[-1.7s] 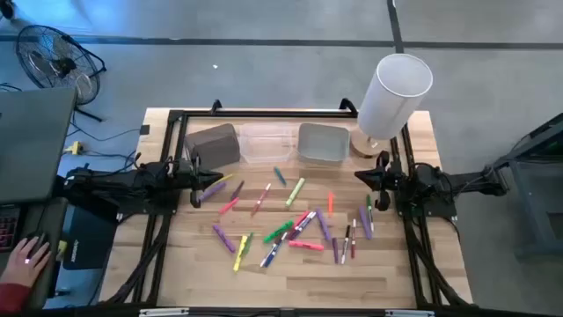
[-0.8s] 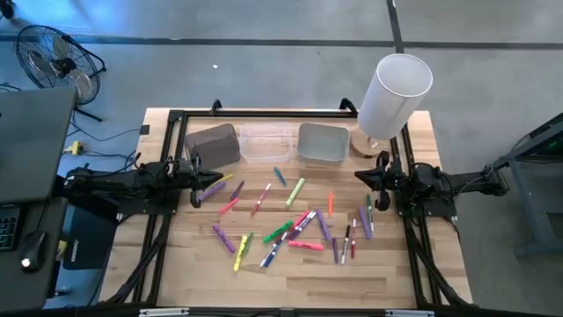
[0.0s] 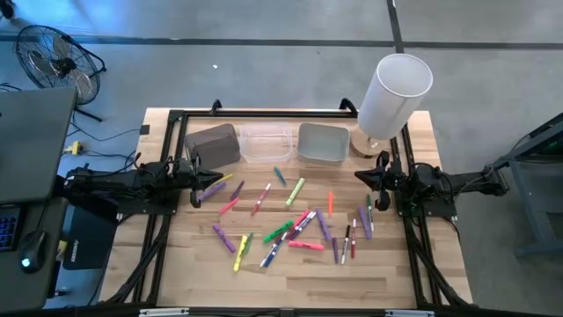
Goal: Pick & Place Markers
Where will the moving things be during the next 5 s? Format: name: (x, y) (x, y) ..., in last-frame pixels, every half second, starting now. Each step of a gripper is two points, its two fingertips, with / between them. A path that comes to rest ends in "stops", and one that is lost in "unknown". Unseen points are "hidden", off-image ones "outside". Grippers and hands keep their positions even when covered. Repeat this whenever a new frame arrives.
robot's right gripper: (355, 174)/(355, 174) (355, 174)/(355, 174) (355, 174)/(355, 174) (355, 174)/(355, 174) (355, 174)/(355, 174) (355, 173)/(355, 173) (355, 174)/(355, 174) (356, 171)/(356, 171) (349, 167)/(349, 167) (304, 184)/(304, 184) (296, 197)/(292, 191)

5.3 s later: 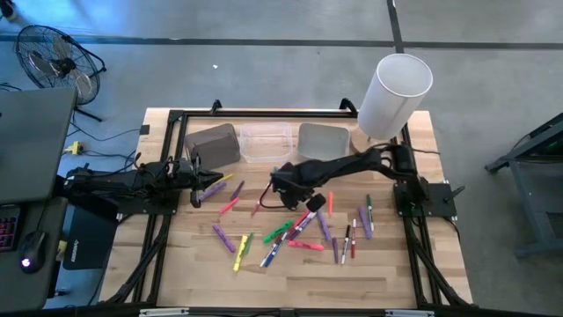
robot's left gripper: (223, 177)/(223, 177) (223, 177)/(223, 177) (223, 177)/(223, 177) (223, 177)/(223, 177) (223, 177)/(223, 177) (223, 177)/(223, 177) (223, 177)/(223, 177) (223, 177)/(223, 177) (223, 176)/(223, 176) (223, 176)/(223, 176) (245, 179)/(245, 179)
robot's right gripper: (299, 193)/(295, 189) (299, 191)/(297, 189) (301, 191)/(299, 189) (311, 171)/(311, 168) (331, 145)/(331, 142) (332, 149)/(333, 143) (325, 155)/(326, 153) (313, 192)/(313, 192) (321, 210)/(321, 210) (325, 216)/(325, 216) (342, 207)/(342, 207)

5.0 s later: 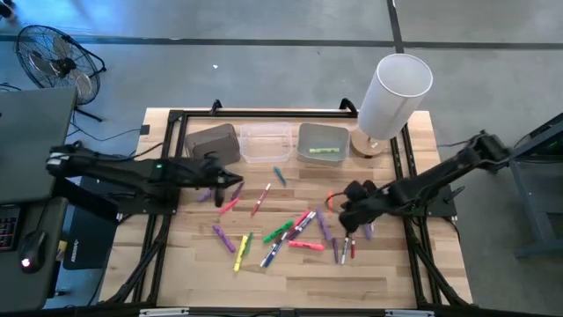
red and white marker: (260, 200) (260, 200) (261, 200) (262, 202) (264, 203) (267, 196) hidden (268, 133) stops
robot's left gripper: (245, 179)/(245, 179) (261, 188)/(261, 188) (260, 199)/(265, 202) (259, 201)/(264, 204) (260, 204)/(261, 205) (272, 187)/(272, 188) (265, 141)/(265, 142) (268, 136)/(268, 137) (265, 132)/(267, 137) (270, 146)/(273, 151) (274, 184)/(274, 184)
robot's right gripper: (342, 207)/(342, 207) (352, 199)/(352, 199) (353, 203)/(353, 203) (353, 205)/(353, 205) (353, 205)/(353, 205) (349, 202)/(349, 202) (345, 191)/(345, 191) (345, 183)/(345, 183) (345, 184)/(345, 184) (344, 187)/(344, 187) (344, 193)/(344, 193)

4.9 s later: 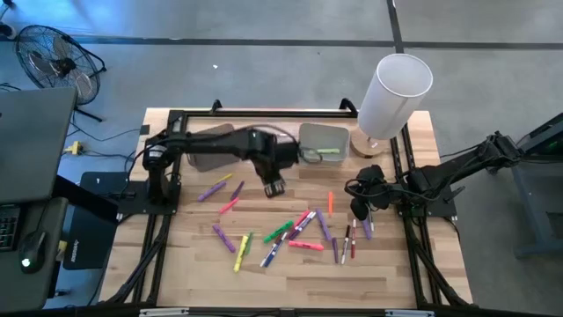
robot's left gripper: (272, 177)/(273, 179) (273, 201)/(273, 201) (244, 215)/(244, 215) (230, 207)/(230, 207) (227, 210)/(227, 210) (227, 210)/(227, 210) (227, 211)/(227, 211) (231, 204)/(231, 204) (233, 199)/(233, 199) (238, 200)/(238, 200) (238, 199)/(238, 199)
robot's right gripper: (344, 191)/(344, 191) (343, 198)/(343, 198) (343, 198)/(343, 198) (335, 213)/(337, 212) (323, 227)/(328, 223) (321, 230)/(325, 228) (320, 219)/(323, 218) (322, 172)/(324, 170) (305, 144)/(306, 141) (322, 144)/(322, 142) (326, 142)/(328, 136)

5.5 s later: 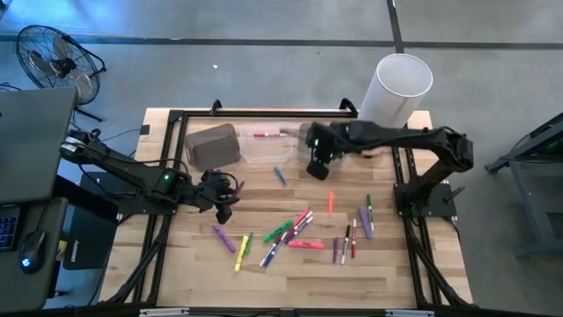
slim pink marker: (229, 205) hidden hidden hidden hidden (243, 186) (228, 163) (217, 144) (218, 144) hidden hidden
robot's left gripper: (237, 192)/(240, 199) (237, 199)/(241, 205) (224, 203)/(229, 209) (227, 210)/(229, 212) (235, 215)/(236, 216) (244, 184)/(245, 186) (223, 150)/(224, 151) (211, 144)/(214, 150) (217, 151)/(221, 155) (241, 181)/(241, 181) (243, 211)/(243, 211)
robot's right gripper: (315, 158)/(315, 158) (306, 215)/(306, 215) (313, 216)/(313, 216) (322, 205)/(322, 205) (332, 204)/(332, 204) (328, 200)/(328, 200) (321, 186)/(321, 186) (321, 178)/(321, 178) (320, 183)/(320, 183) (320, 188)/(320, 188) (322, 192)/(322, 192)

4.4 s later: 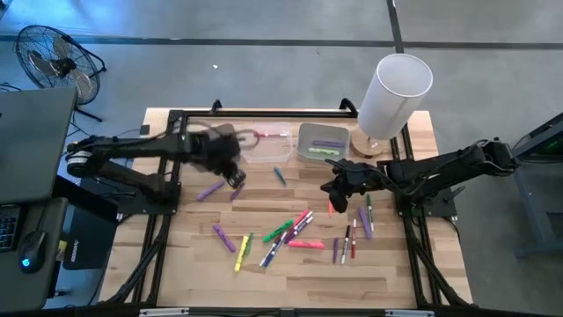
pink highlighter: (306, 245) (306, 245) (306, 245) (306, 245) hidden hidden hidden hidden hidden (321, 148) (321, 148)
bright green marker: (278, 232) (278, 232) (278, 232) (278, 232) (278, 232) (277, 229) (271, 221) (265, 213) (259, 205) (254, 197) (250, 191)
robot's left gripper: (238, 172)/(239, 173) (245, 209)/(245, 209) (237, 211)/(237, 211) (233, 200)/(233, 200) (230, 206)/(230, 206) (230, 206)/(230, 206) (232, 204)/(232, 204) (254, 192)/(256, 198) (273, 201)/(277, 207) (275, 225)/(280, 230) (270, 234)/(275, 239)
robot's right gripper: (320, 189)/(320, 189) (321, 190)/(321, 190) (336, 195)/(336, 195) (313, 231)/(313, 231) (310, 252)/(311, 246) (315, 251)/(315, 248) (316, 219)/(317, 215) (328, 153)/(330, 150) (337, 147)/(339, 140) (342, 148)/(345, 143) (353, 154)/(355, 151)

